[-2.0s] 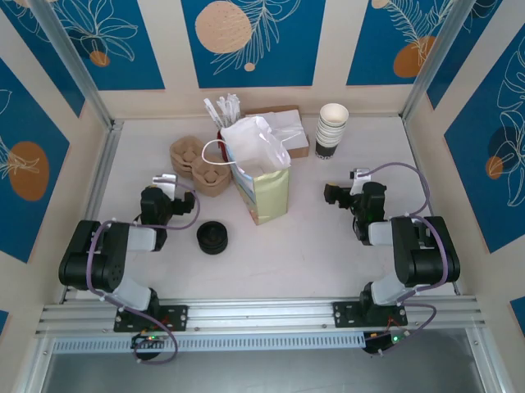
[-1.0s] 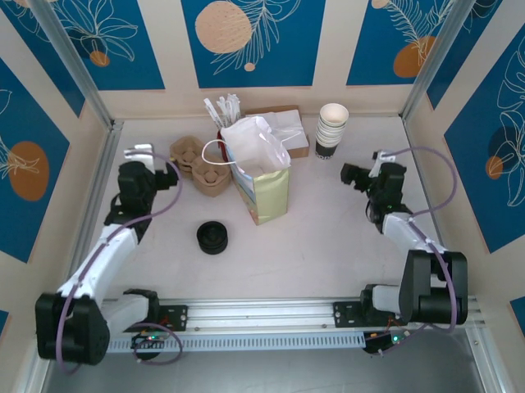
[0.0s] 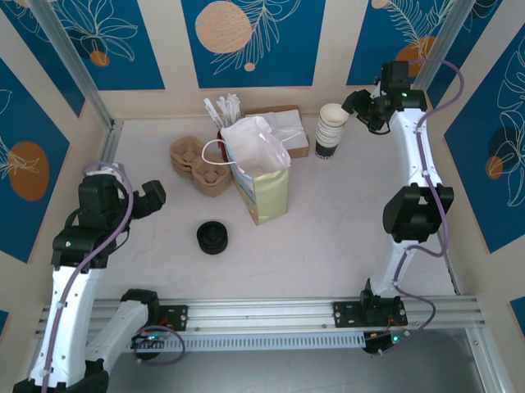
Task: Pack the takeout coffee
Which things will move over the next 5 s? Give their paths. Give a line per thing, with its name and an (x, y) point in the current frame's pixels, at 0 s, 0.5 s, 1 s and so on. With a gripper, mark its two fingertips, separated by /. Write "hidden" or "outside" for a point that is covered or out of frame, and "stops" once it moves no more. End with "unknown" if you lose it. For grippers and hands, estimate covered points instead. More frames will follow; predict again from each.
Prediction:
green paper cup: (332, 120) (332, 120) (332, 120) (332, 120) (332, 118) (333, 114) (339, 110) (343, 125) (321, 205) (303, 227) (285, 245)
robot's left gripper: (125, 200)/(157, 188) (135, 199)/(166, 188) (136, 195)/(166, 184) (135, 195)/(166, 184) (135, 195)/(166, 184) (135, 196)/(166, 184) (135, 198)/(166, 186) (137, 197)/(169, 190) (159, 221)/(184, 214) (170, 234)/(192, 225) (176, 236)/(198, 227)
robot's right gripper: (347, 108)/(361, 118) (345, 112)/(353, 118) (343, 111)/(351, 116) (345, 109)/(353, 114) (345, 115)/(349, 117) (346, 115)/(347, 115) (357, 89)/(357, 89) (368, 124)/(368, 124) (339, 208)/(340, 208) (319, 238)/(319, 238) (304, 240)/(304, 240)

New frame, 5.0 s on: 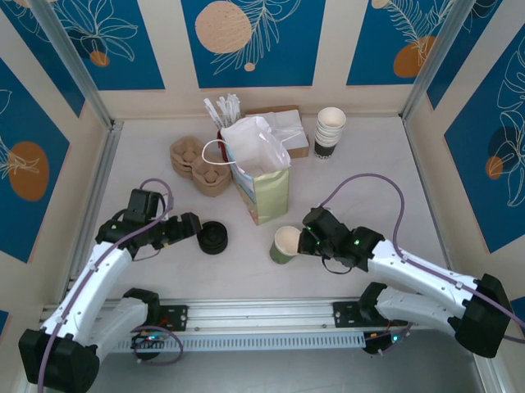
black plastic cup lid: (212, 235) (212, 235) (212, 235) (212, 235) (212, 234) (213, 232) (213, 230) (214, 225) (222, 219) (232, 219) (243, 218)
robot's left gripper: (176, 236)/(198, 227) (181, 237)/(203, 229) (187, 238)/(206, 232) (194, 239)/(205, 236) (197, 238)/(204, 237) (199, 233)/(204, 232) (199, 230)/(203, 229) (198, 222)/(201, 221) (205, 222)/(209, 221) (214, 221)/(217, 220) (227, 218)/(230, 217)
robot's right gripper: (303, 240)/(304, 240) (296, 237)/(297, 237) (287, 236)/(296, 236) (289, 226)/(302, 228) (301, 219)/(313, 222) (304, 218)/(316, 221) (303, 213)/(314, 217) (293, 212)/(303, 216) (274, 212)/(284, 217) (264, 214)/(275, 218) (259, 214)/(270, 218)

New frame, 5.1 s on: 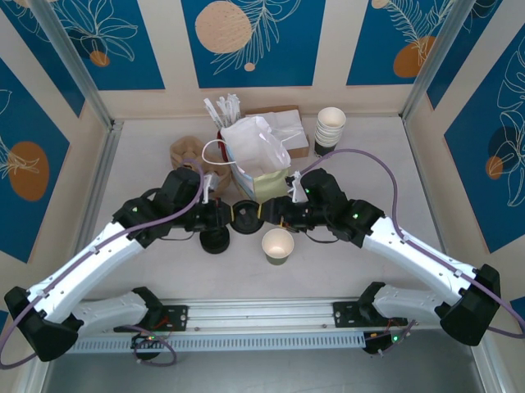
black plastic cup lid: (246, 217) (250, 217) (253, 218) (263, 213) (276, 212) (283, 217) (282, 224) (281, 232) (284, 232) (286, 231) (290, 225)
robot's left gripper: (230, 216)/(232, 216) (235, 216)/(237, 215) (237, 216)/(240, 215) (237, 207)/(250, 206) (232, 191)/(248, 199) (247, 194)/(255, 218) (266, 211)/(265, 229) (272, 219)/(269, 234) (273, 224)/(271, 233) (274, 223)/(272, 231) (275, 232)/(275, 235)
robot's right gripper: (259, 214)/(269, 218) (260, 215)/(266, 218) (266, 218)/(268, 219) (275, 214)/(276, 214) (287, 216)/(288, 216) (292, 223)/(292, 223) (290, 233)/(290, 233) (290, 236)/(290, 236) (292, 236)/(292, 236) (294, 230)/(294, 230) (295, 217)/(298, 219)

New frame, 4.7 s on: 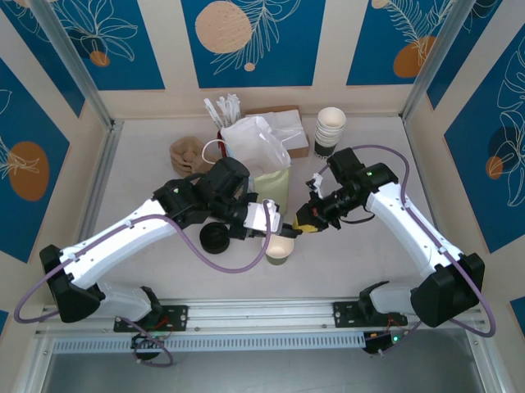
black plastic cup lid: (286, 230) (292, 222) (293, 218) (295, 207) (301, 194) (307, 184) (307, 182) (307, 182) (307, 182) (309, 182) (318, 186)
robot's left gripper: (274, 226)/(273, 231) (277, 230)/(277, 232) (278, 223)/(278, 224) (271, 227)/(271, 227) (256, 229)/(258, 230) (243, 224)/(252, 230) (234, 221)/(246, 228) (233, 223)/(247, 231) (232, 224)/(246, 232) (230, 224)/(244, 232) (251, 212)/(262, 227)
robot's right gripper: (295, 227)/(295, 228) (299, 210)/(303, 213) (308, 204)/(313, 208) (315, 204)/(319, 209) (324, 207)/(330, 212) (324, 185)/(332, 191) (318, 174)/(327, 179) (315, 180)/(323, 185) (315, 184)/(321, 188) (318, 187)/(320, 188) (330, 192)/(330, 192)

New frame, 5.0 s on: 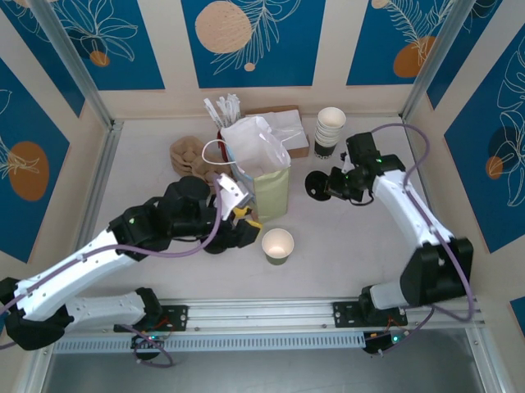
black plastic cup lid: (318, 186) (306, 225) (290, 236) (287, 237) (288, 231) (289, 225) (290, 219) (276, 226) (262, 233) (271, 233) (272, 237)
robot's left gripper: (251, 212)/(261, 228) (272, 203)/(274, 226) (280, 218)/(274, 240) (280, 227)/(276, 240) (277, 233)/(276, 237) (280, 229)/(279, 230) (277, 222)/(277, 222) (258, 229)/(258, 229) (251, 233)/(251, 233) (261, 231)/(261, 231) (261, 237)/(261, 237)
robot's right gripper: (330, 191)/(330, 192) (317, 230)/(317, 230) (299, 240)/(299, 240) (295, 240)/(295, 241) (296, 239)/(297, 239) (298, 216)/(306, 220) (313, 202)/(322, 208) (314, 216)/(320, 221) (307, 222)/(312, 228) (305, 218)/(310, 224) (301, 221)/(306, 229)

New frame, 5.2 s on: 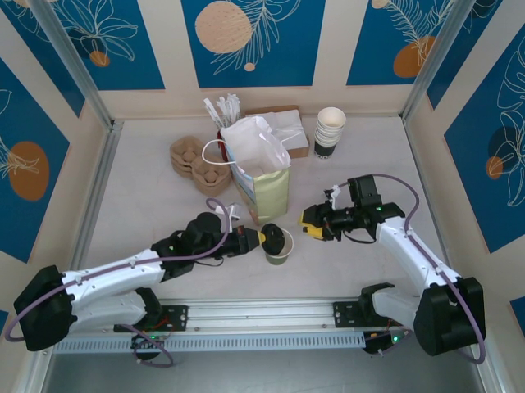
robot's left gripper: (262, 237)/(262, 237) (256, 244)/(260, 242) (257, 246)/(263, 244) (254, 243)/(263, 242) (249, 239)/(264, 239) (250, 240)/(265, 239) (248, 239)/(263, 239) (249, 240)/(264, 240) (254, 244)/(269, 244) (257, 242)/(271, 242) (258, 241)/(272, 241)
robot's right gripper: (298, 222)/(304, 229) (292, 226)/(298, 232) (290, 227)/(297, 234) (291, 228)/(298, 235) (295, 232)/(303, 239) (289, 239)/(297, 245) (285, 240)/(293, 246) (284, 235)/(293, 241) (287, 236)/(297, 241) stops

